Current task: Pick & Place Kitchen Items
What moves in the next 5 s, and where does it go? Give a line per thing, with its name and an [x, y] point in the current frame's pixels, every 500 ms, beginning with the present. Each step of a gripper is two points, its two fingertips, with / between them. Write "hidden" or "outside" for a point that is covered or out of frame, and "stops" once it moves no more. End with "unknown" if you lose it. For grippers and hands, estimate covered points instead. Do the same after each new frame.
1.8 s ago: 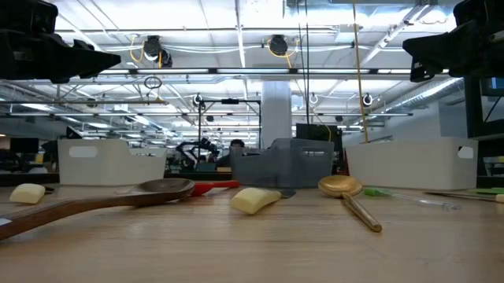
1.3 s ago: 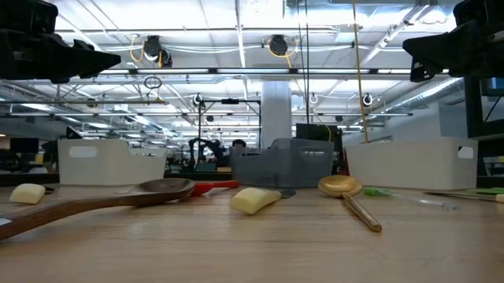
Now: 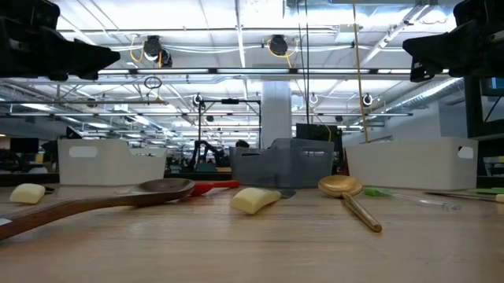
robot's left gripper: [118, 55]/[109, 52] [125, 64]/[121, 61] [126, 79]/[127, 78] [124, 83]/[127, 84] [128, 72]/[128, 63] [127, 60]/[124, 49] [126, 54]/[121, 42] [124, 35]/[119, 24] [147, 26]/[143, 16] [163, 43]/[161, 33] [166, 28]/[164, 17]
robot's right gripper: [407, 61]/[406, 61] [407, 61]/[407, 61] [407, 61]/[407, 61] [407, 61]/[406, 61] [407, 61]/[407, 61] [407, 61]/[406, 61] [407, 61]/[407, 61] [407, 59]/[406, 60] [410, 22]/[410, 23] outside outside

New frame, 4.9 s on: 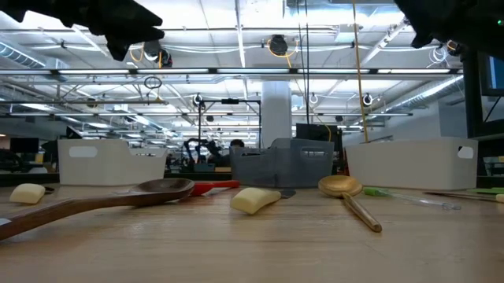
red spatula with clear handle: [143, 189] [143, 189] [143, 189] [143, 189] [143, 189] [143, 189] [143, 189] [135, 188] [134, 164] [141, 124] [146, 101]
robot's left gripper: [165, 33]/[162, 22] [170, 25]/[169, 14] [167, 78]/[170, 69] [151, 142]/[161, 139] [149, 173]/[162, 173] [148, 176]/[163, 175] [145, 178]/[167, 177] [141, 192]/[157, 193] [162, 172]/[166, 172] [176, 113]/[178, 113] [162, 106]/[164, 106]
robot's right gripper: outside outside [302, 17]/[300, 24] [297, 27]/[294, 34] stops

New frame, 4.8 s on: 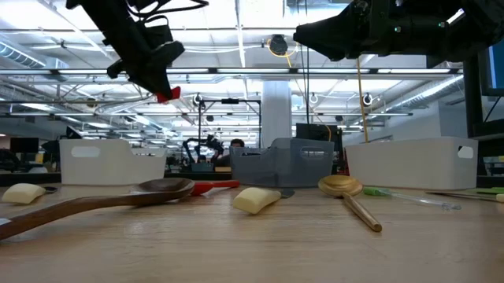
robot's left gripper: [169, 98]/[171, 98] [149, 127]/[151, 128] [145, 158]/[146, 159] [150, 171]/[151, 172] [147, 171]/[152, 174] [141, 169]/[147, 173] [150, 130]/[157, 131] [152, 104]/[159, 97] [117, 104]/[125, 95] [88, 100]/[101, 91] [71, 115]/[85, 107]
robot's right gripper: [297, 31]/[295, 37] [297, 31]/[295, 37] [297, 32]/[295, 38] [297, 34]/[295, 40] [297, 35]/[295, 41] [297, 35]/[295, 42] [299, 54]/[296, 59] [300, 59]/[297, 65] stops

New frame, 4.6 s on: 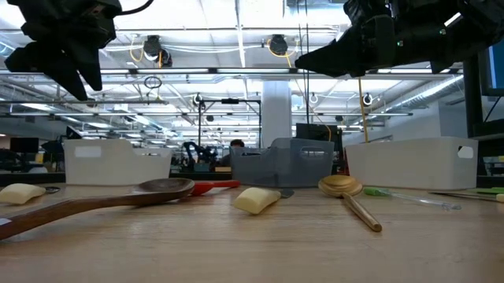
robot's left gripper: [86, 100]/[99, 91] [64, 119]/[79, 112] [31, 130]/[51, 124] [14, 136]/[37, 128] [1, 154]/[27, 145] [1, 153]/[28, 145] outside outside outside outside outside
robot's right gripper: [300, 60]/[297, 63] [300, 59]/[297, 63] [300, 58]/[296, 62] [300, 58]/[296, 62] [301, 60]/[297, 66] [309, 54]/[301, 61] [309, 55]/[301, 60] [309, 60]/[300, 64] stops

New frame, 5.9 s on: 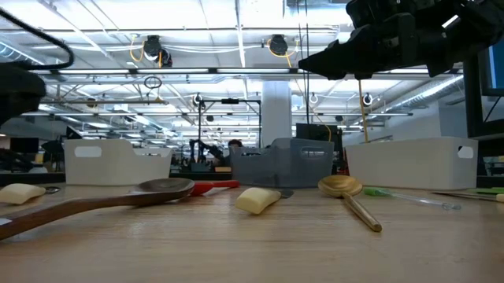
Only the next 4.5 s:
orange spatula with clear handle: hidden hidden hidden hidden [16, 164] [72, 136] [142, 101] [143, 112] [130, 127] hidden
robot's left gripper: outside outside outside outside [29, 156]/[32, 156] [107, 115]/[109, 114] [157, 84]/[158, 84] [163, 82]/[164, 81] [140, 104]/[141, 105] [137, 152]/[139, 153]
robot's right gripper: [309, 59]/[300, 64] [309, 61]/[301, 65] [309, 62]/[301, 66] [308, 59]/[300, 63] [308, 59]/[300, 63] [308, 58]/[300, 62] [307, 54]/[299, 59] [307, 54]/[299, 59] [305, 47]/[298, 52] [305, 46]/[298, 51]

